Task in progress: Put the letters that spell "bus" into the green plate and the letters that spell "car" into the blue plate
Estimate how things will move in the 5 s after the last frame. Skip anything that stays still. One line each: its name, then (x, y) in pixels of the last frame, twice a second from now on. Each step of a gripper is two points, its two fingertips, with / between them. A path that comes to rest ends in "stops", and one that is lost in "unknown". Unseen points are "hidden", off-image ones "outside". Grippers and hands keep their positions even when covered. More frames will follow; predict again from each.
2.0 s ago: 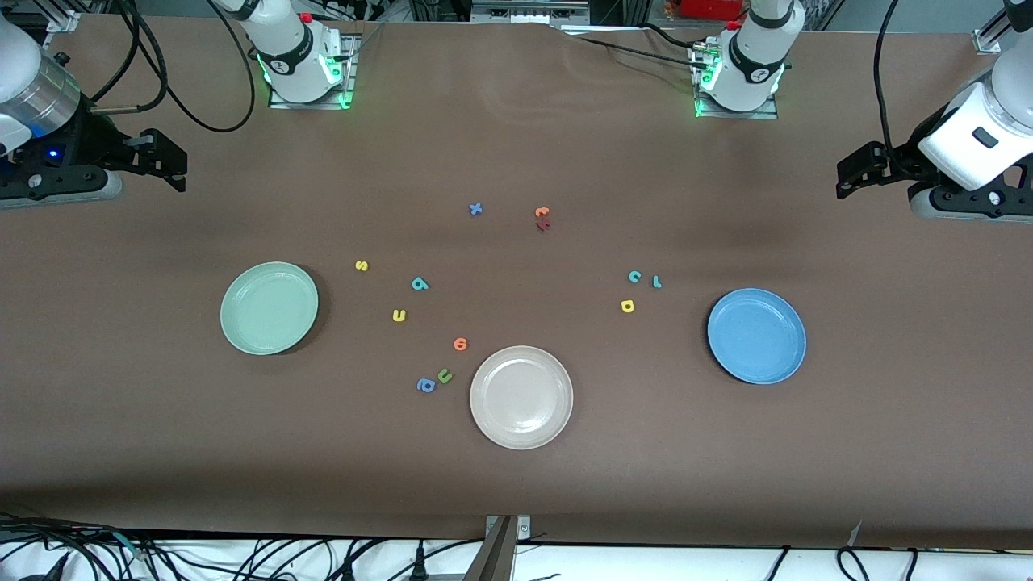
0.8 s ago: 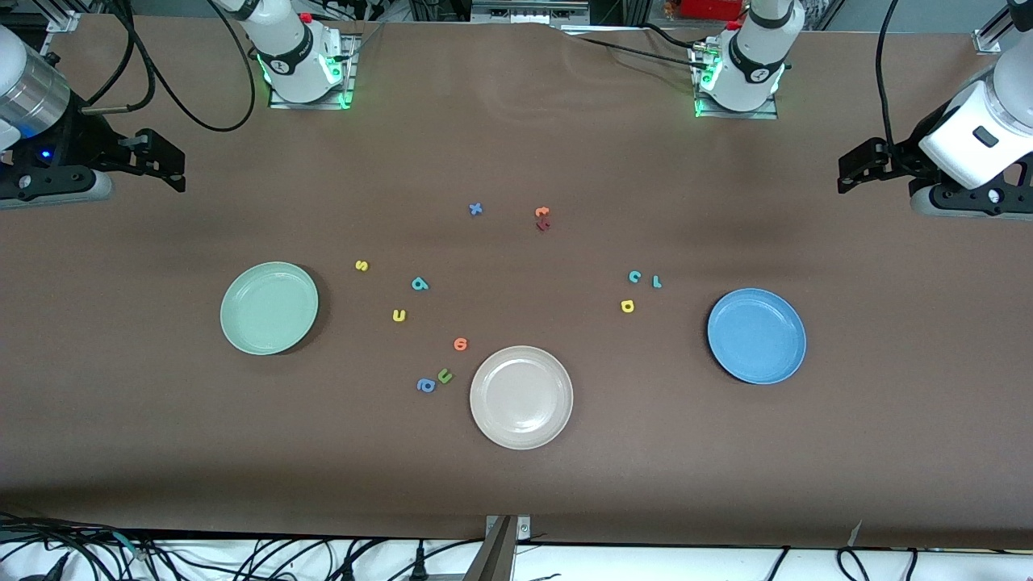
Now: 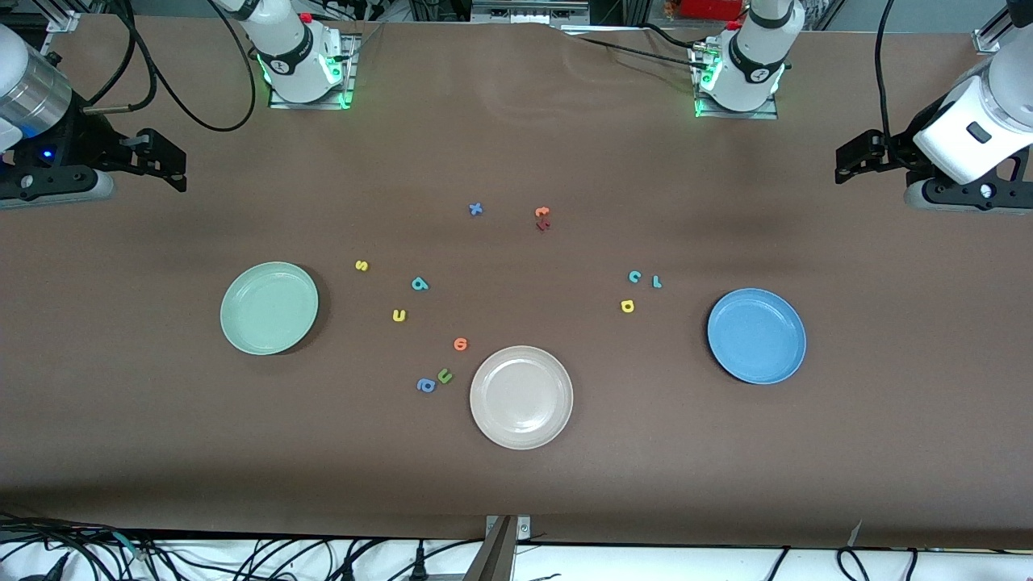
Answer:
robot's left gripper: (839, 176)/(904, 180) (841, 175)/(905, 179) (836, 173)/(901, 178) (835, 173)/(900, 177) (836, 172)/(901, 176) (836, 172)/(901, 176) (835, 170)/(899, 175) (779, 205)/(837, 214) (674, 275)/(723, 290) (618, 306)/(661, 321) (609, 295)/(648, 310)
robot's right gripper: (112, 193)/(181, 186) (112, 193)/(181, 186) (112, 193)/(181, 186) (112, 193)/(181, 186) (113, 193)/(182, 186) (113, 193)/(182, 186) (114, 193)/(183, 186) (115, 191)/(184, 184) (116, 191)/(185, 184) (179, 222)/(240, 212) (289, 233)/(339, 230)

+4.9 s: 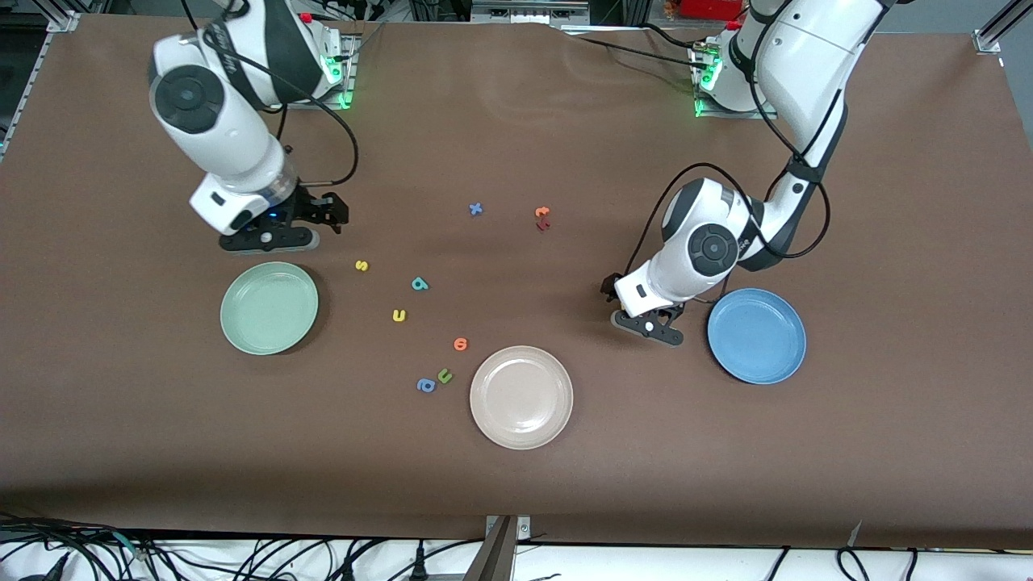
yellow letter s: (362, 265) (362, 265) (362, 265) (362, 265) (362, 265) (362, 265) (362, 265) hidden hidden hidden (278, 300)
robot's left gripper: (611, 297)/(650, 312) (605, 291)/(642, 308) (608, 294)/(635, 307) (616, 297)/(629, 303) (662, 299)/(676, 304) (736, 315)/(750, 319) (724, 311)/(755, 320) (668, 297)/(709, 308) (644, 279)/(683, 289) (644, 276)/(672, 283) (648, 277)/(667, 282)
robot's right gripper: (282, 233)/(334, 229) (317, 251)/(361, 252) (332, 260)/(372, 264) (342, 265)/(377, 270) (345, 264)/(379, 268) (348, 265)/(380, 269) (352, 266)/(377, 270) (359, 270)/(371, 271) (320, 281)/(333, 282) (259, 296)/(272, 294) (248, 303)/(286, 300)

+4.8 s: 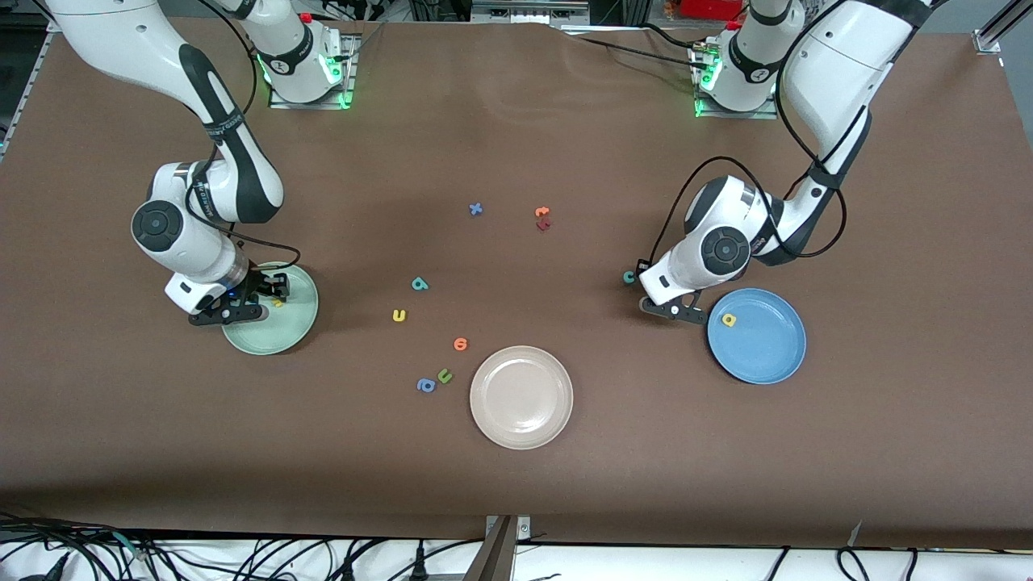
yellow letter u: (399, 315) (399, 315) (399, 315) (399, 315) (399, 315) (399, 315) (399, 316) (394, 319) (358, 324) (300, 331) (279, 333)
robot's left gripper: (647, 277)/(667, 282) (653, 279)/(664, 282) (667, 283)/(671, 284) (739, 296)/(744, 298) (747, 303)/(767, 311) (683, 286)/(726, 297) (609, 265)/(651, 271) (610, 269)/(645, 275) (612, 269)/(641, 274) (626, 274)/(636, 275) (693, 289)/(704, 290)
robot's right gripper: (257, 301)/(281, 298) (281, 297)/(323, 300) (353, 299)/(393, 309) (372, 317)/(409, 326) (383, 315)/(420, 321) (387, 317)/(417, 321) (394, 319)/(414, 322) (398, 321)/(411, 323) (360, 323)/(373, 323) (298, 331)/(311, 330) (259, 329)/(273, 327)

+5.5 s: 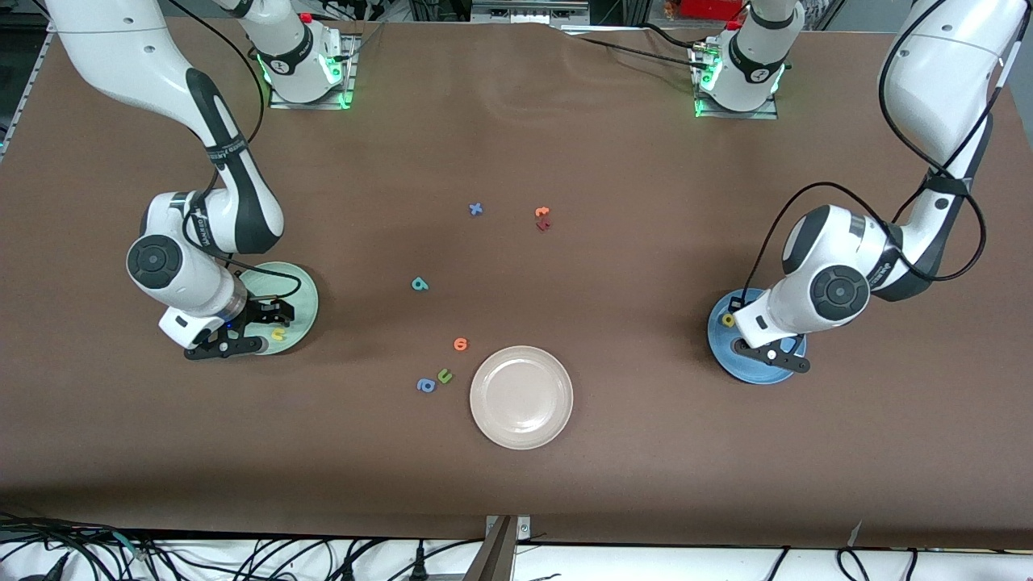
teal letter b: (420, 284) (420, 284) (420, 284) hidden hidden (420, 284) (421, 286) (423, 287) (423, 290) (411, 294) (349, 300)
robot's left gripper: (744, 316)/(756, 320) (726, 311)/(768, 324) (758, 272)/(811, 285) (818, 231)/(881, 238) (850, 198)/(919, 204) (830, 188)/(897, 196) (839, 189)/(906, 196) (840, 189)/(907, 196) (840, 183)/(907, 190) (837, 181)/(904, 187) (831, 177)/(898, 184)
robot's right gripper: (243, 328)/(285, 323) (316, 305)/(359, 310) (379, 288)/(419, 298) (400, 289)/(438, 300) (401, 287)/(436, 303) (413, 279)/(448, 295) (412, 277)/(447, 293) (417, 281)/(442, 293) (421, 285)/(438, 293) (414, 290)/(428, 297) (328, 296)/(346, 299)

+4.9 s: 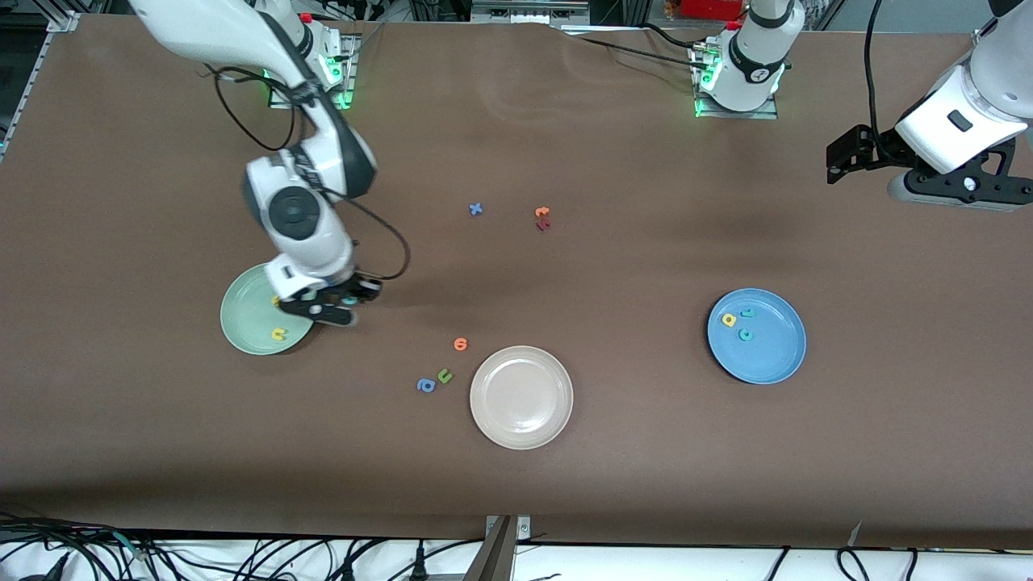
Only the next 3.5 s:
teal letter b: (349, 300) hidden (264, 308) (278, 318) stops
robot's right gripper: (344, 295)/(361, 299) (280, 297)/(298, 298) (254, 304)/(273, 303) (238, 307)/(283, 305) (225, 280)/(276, 278) (169, 234)/(228, 233) (102, 207)/(167, 204) (107, 208)/(174, 202)

